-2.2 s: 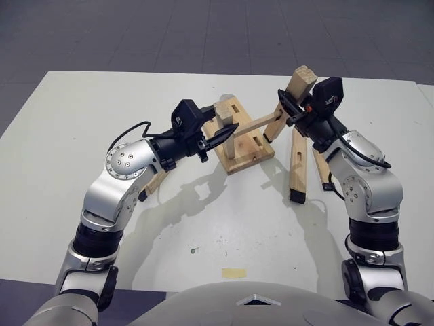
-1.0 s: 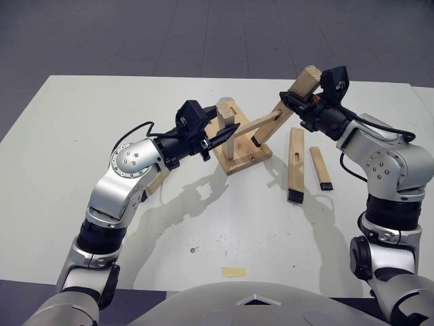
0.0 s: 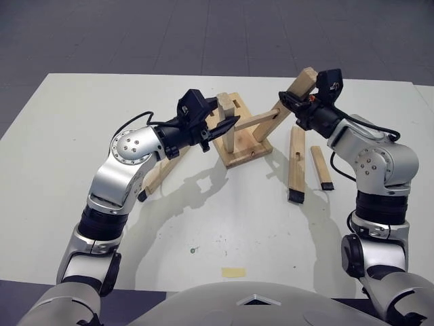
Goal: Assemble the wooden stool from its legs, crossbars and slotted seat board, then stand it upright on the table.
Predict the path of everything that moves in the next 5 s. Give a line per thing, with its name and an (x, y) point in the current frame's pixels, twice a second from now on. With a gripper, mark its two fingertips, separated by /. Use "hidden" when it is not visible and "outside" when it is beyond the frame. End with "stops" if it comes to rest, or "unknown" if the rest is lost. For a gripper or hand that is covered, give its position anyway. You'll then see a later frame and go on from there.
slotted wooden seat board: (237, 130) (232, 128) (235, 131) (241, 135) (243, 137) (245, 135) (252, 131) (255, 130) (255, 130) (240, 138) (219, 163)
long wooden leg: (227, 123) (223, 118) (240, 121) (262, 126) (271, 128) (279, 124) (299, 116) (308, 112) (309, 111) (301, 112) (275, 117)
long wooden leg: (285, 105) (280, 98) (287, 95) (298, 92) (302, 90) (303, 86) (302, 78) (301, 75) (300, 74) (273, 71) (226, 88)
short wooden crossbar: (256, 120) (251, 115) (263, 112) (279, 111) (286, 110) (289, 107) (296, 100) (299, 97) (299, 97) (282, 96) (247, 109)
long wooden leg with black tip: (168, 164) (168, 164) (168, 164) (168, 164) (168, 164) (168, 164) (168, 164) (168, 164) (168, 164) (163, 169) (148, 182)
left gripper: (222, 98)/(240, 116) (213, 91)/(236, 114) (246, 89)/(272, 120) (289, 89)/(318, 128) (249, 58)/(286, 94) (186, 35)/(228, 60) (173, 51)/(214, 70) (173, 63)/(212, 80) (180, 72)/(217, 88) (175, 77)/(212, 94) (180, 85)/(216, 102)
right gripper: (279, 93)/(298, 89) (319, 16)/(338, 15) (323, 0)/(348, 0) (318, 0)/(351, 0) (323, 0)/(353, 0) (324, 15)/(352, 14) (311, 54)/(349, 49) (308, 79)/(343, 78) (312, 92)/(336, 98) (306, 99)/(329, 94) (281, 100)/(303, 86)

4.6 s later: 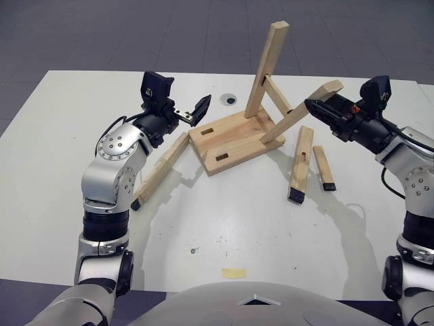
slotted wooden seat board: (236, 140) (214, 169) (226, 168) (237, 168) (243, 167) stops
long wooden leg: (300, 113) (269, 118) (275, 111) (280, 105) (283, 101) stops
long wooden leg: (266, 70) (216, 92) (217, 94) (219, 97) stops
short wooden crossbar: (278, 96) (239, 112) (244, 110) (248, 107) (250, 106) stops
long wooden leg with black tip: (161, 170) (145, 185) (143, 187) (140, 190) (139, 192) (159, 203) (165, 206) (160, 196) (153, 184) (149, 168) (146, 158)
left gripper: (174, 78)/(211, 95) (182, 86)/(217, 104) (145, 90)/(185, 102) (108, 95)/(154, 100) (91, 122)/(138, 126) (101, 156)/(142, 161) (147, 175)/(179, 187) (153, 174)/(178, 185) (146, 169)/(167, 176) (140, 157)/(159, 161) (117, 128)/(147, 131)
right gripper: (304, 101)/(327, 93) (275, 100)/(297, 84) (313, 101)/(343, 94) (351, 102)/(388, 103) (362, 120)/(401, 123) (348, 137)/(385, 137) (340, 141)/(378, 140) (334, 143)/(371, 142) (328, 145)/(364, 143) (324, 145)/(359, 143) (325, 154)/(360, 151)

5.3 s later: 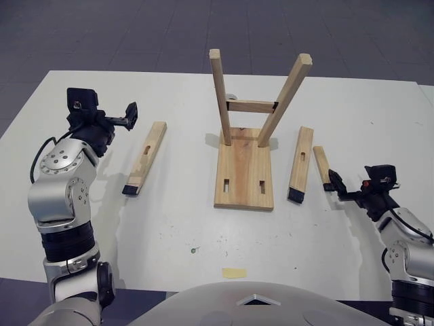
short wooden crossbar with black tip: (324, 168) (322, 167) (319, 167) (314, 146) (303, 95) (292, 44) (247, 41) (227, 51) (188, 61) (128, 74) (120, 120)
left gripper: (87, 99)/(135, 102) (90, 108)/(137, 110) (93, 117)/(139, 119) (109, 105)/(151, 107) (144, 63)/(179, 62) (180, 20)/(207, 18) (212, 6)/(230, 1) (216, 12)/(233, 9) (179, 27)/(193, 23) (112, 43)/(125, 40) (104, 97)/(114, 94)
right gripper: (330, 169)/(365, 166) (324, 170)/(350, 168) (318, 172)/(336, 169) (309, 154)/(324, 150) (298, 107)/(316, 99) (287, 61)/(308, 49) (251, 69)/(271, 54) (235, 83)/(253, 66) (242, 85)/(264, 64) (258, 85)/(289, 58) (267, 93)/(311, 61)

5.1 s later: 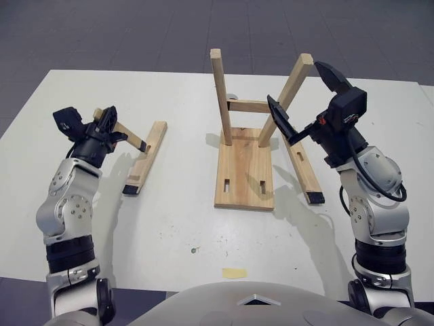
long wooden leg with black tip: (146, 158) (147, 156) (149, 156) (152, 157) stops
short wooden crossbar with black tip: (121, 130) (130, 131) (140, 132) (141, 133) (146, 133) stops
left gripper: (105, 109)/(115, 107) (119, 111)/(128, 109) (136, 111)/(143, 111) (136, 113)/(144, 112) (142, 112)/(149, 113) (135, 95)/(153, 97) (126, 74)/(155, 78) (116, 51)/(154, 56) (118, 58)/(156, 64) (117, 63)/(155, 69) (124, 101)/(160, 109)
right gripper: (268, 95)/(315, 62) (264, 95)/(310, 63) (262, 94)/(308, 62) (261, 91)/(308, 58) (259, 89)/(306, 56) (257, 89)/(304, 56) (255, 88)/(303, 56) (255, 87)/(302, 56) (255, 85)/(304, 55) (257, 86)/(306, 58) (259, 92)/(307, 66)

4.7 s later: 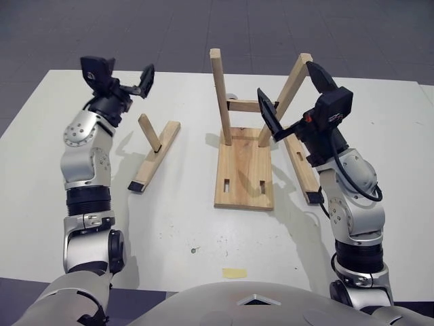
long wooden leg with black tip: (155, 156) (155, 156) (155, 156) (152, 135) (186, 60) (224, 31) (249, 55) (275, 79) (317, 128) (320, 154) (322, 152)
short wooden crossbar with black tip: (150, 133) (147, 133) (146, 132) (142, 115) (186, 44) (223, 17) (235, 42) (247, 67) (300, 113) (302, 142) (300, 145)
left gripper: (114, 58)/(153, 65) (130, 130)/(165, 139) (140, 160)/(164, 168) (137, 146)/(155, 151) (165, 70)/(189, 85) (196, 40)/(222, 63) (213, 67)/(233, 90) (231, 94)/(245, 117) (190, 147)/(214, 176) (186, 153)/(211, 182) (188, 155)/(212, 183)
right gripper: (258, 88)/(307, 61) (259, 94)/(307, 69) (258, 97)/(307, 72) (260, 94)/(309, 70) (269, 39)/(301, 33) (280, 9)/(300, 15) (290, 19)/(308, 25) (300, 30)/(316, 34) (348, 95)/(360, 99) (347, 123)/(359, 127) (345, 119)/(358, 123)

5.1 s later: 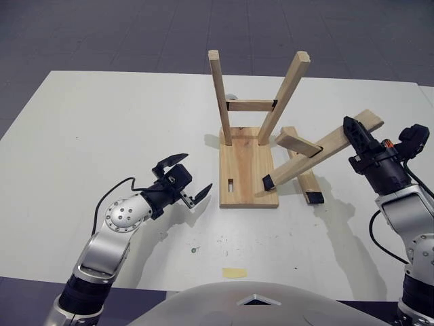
slotted wooden seat board: (247, 166) (267, 151) (260, 151) (253, 150) (248, 149) stops
long wooden leg: (283, 98) (291, 81) (282, 80) (273, 79) (267, 78) stops
long wooden leg: (220, 98) (236, 89) (228, 89) (219, 88) (213, 88) stops
short wooden crossbar: (251, 105) (264, 90) (256, 90) (247, 89) (241, 89) stops
long wooden leg with black tip: (322, 150) (330, 131) (320, 128) (311, 124) (304, 122) (306, 122) (304, 124) stops
long wooden leg with black tip: (301, 164) (319, 160) (318, 158) (317, 157) (317, 156) (318, 156) (317, 156) (317, 156) (318, 156) (319, 156) (333, 105)
short wooden crossbar with black tip: (299, 144) (292, 142) (284, 139) (275, 136) (268, 134) (270, 134) (265, 137) stops
left gripper: (189, 155)/(212, 183) (193, 153)/(216, 183) (196, 152)/(218, 183) (200, 151)/(220, 183) (202, 149)/(221, 182) (204, 146)/(223, 179) (209, 146)/(228, 178) (205, 143)/(225, 175) (199, 140)/(221, 170) (198, 140)/(221, 169) (173, 92)/(214, 109)
right gripper: (345, 116)/(358, 121) (338, 101)/(357, 105) (325, 96)/(345, 98) (311, 91)/(332, 92) (300, 86)/(322, 87) outside (298, 13)/(311, 15) (301, 68)/(319, 70) (305, 138)/(331, 138) (309, 172)/(332, 170) (326, 128)/(349, 127)

